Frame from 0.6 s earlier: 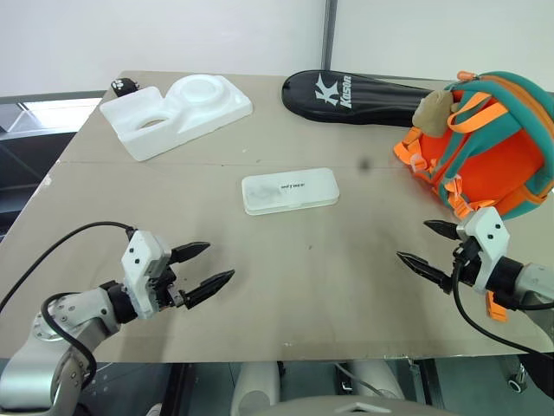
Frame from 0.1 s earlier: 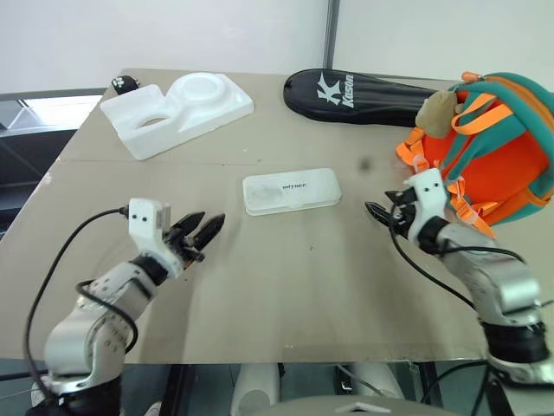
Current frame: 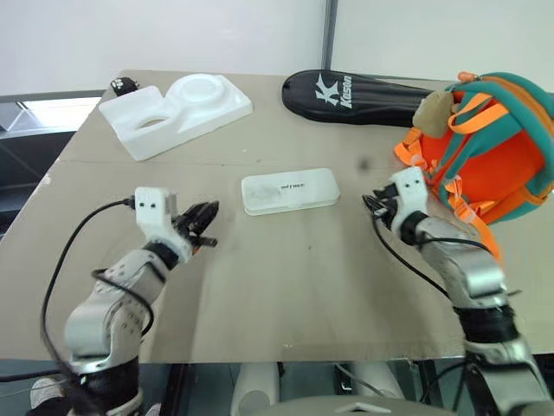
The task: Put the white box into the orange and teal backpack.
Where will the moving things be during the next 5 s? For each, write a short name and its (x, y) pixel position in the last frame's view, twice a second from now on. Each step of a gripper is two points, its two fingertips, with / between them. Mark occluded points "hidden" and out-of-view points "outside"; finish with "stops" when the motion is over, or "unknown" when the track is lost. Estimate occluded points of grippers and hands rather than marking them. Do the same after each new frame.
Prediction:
white box: (290, 191) (291, 205) (292, 219) (293, 228) (293, 228) (282, 231) (270, 232) (264, 209) (277, 168) (258, 160) (208, 145)
orange and teal backpack: (486, 146) (486, 146) (486, 146) (486, 146) (486, 146) (486, 146) (486, 146) (486, 146) (485, 144) (456, 132) (353, 124)
beige plush zipper charm: (432, 113) (432, 113) (432, 113) (432, 113) (432, 113) (432, 113) (432, 113) (432, 113) (432, 107) (408, 86) (305, 110)
left gripper: (218, 202)/(210, 202) (227, 217)/(221, 216) (237, 233)/(232, 231) (233, 240)/(223, 236) (236, 244)/(232, 244) (251, 241)/(247, 245) (262, 234)/(257, 239) (259, 214)/(255, 220) (271, 176)/(268, 183) (256, 168)/(252, 175) (210, 156)/(206, 160)
right gripper: (363, 196)/(374, 191) (358, 211)/(367, 207) (354, 227)/(360, 223) (357, 224)/(360, 220) (350, 199)/(352, 196) (336, 209)/(338, 205) (332, 212)/(340, 205) (387, 183)/(418, 163) (438, 129)/(472, 118) (420, 81)/(431, 82) (346, 100)/(352, 101)

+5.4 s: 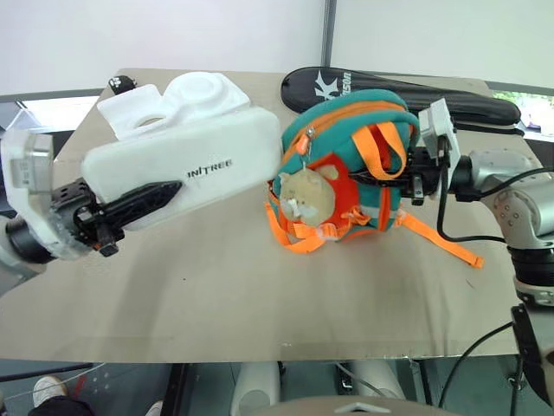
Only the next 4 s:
white box: (183, 168) (229, 180) hidden hidden hidden hidden hidden hidden hidden
orange and teal backpack: (344, 165) (352, 165) (348, 169) (335, 160) (333, 159) (338, 150) (349, 140) (368, 149) (374, 165)
beige plush zipper charm: (306, 196) (321, 205) (280, 207) (303, 178) (305, 165) (278, 167) (255, 185) (275, 193) (285, 209)
left gripper: (183, 184)/(177, 178) (224, 198)/(219, 185) (327, 158)/(323, 150) (238, 173)/(225, 160) (311, 168)/(306, 172) (277, 169)/(274, 175) (255, 188)/(252, 191) (270, 192)/(257, 188) (269, 199)/(243, 186)
right gripper: (349, 175)/(353, 172) (351, 176)/(356, 174) (329, 187)/(335, 185) (331, 162)/(337, 161) (329, 162)/(335, 161) (352, 141)/(357, 140) (394, 125)/(398, 122) (398, 155)/(415, 140) (382, 198)/(419, 166)

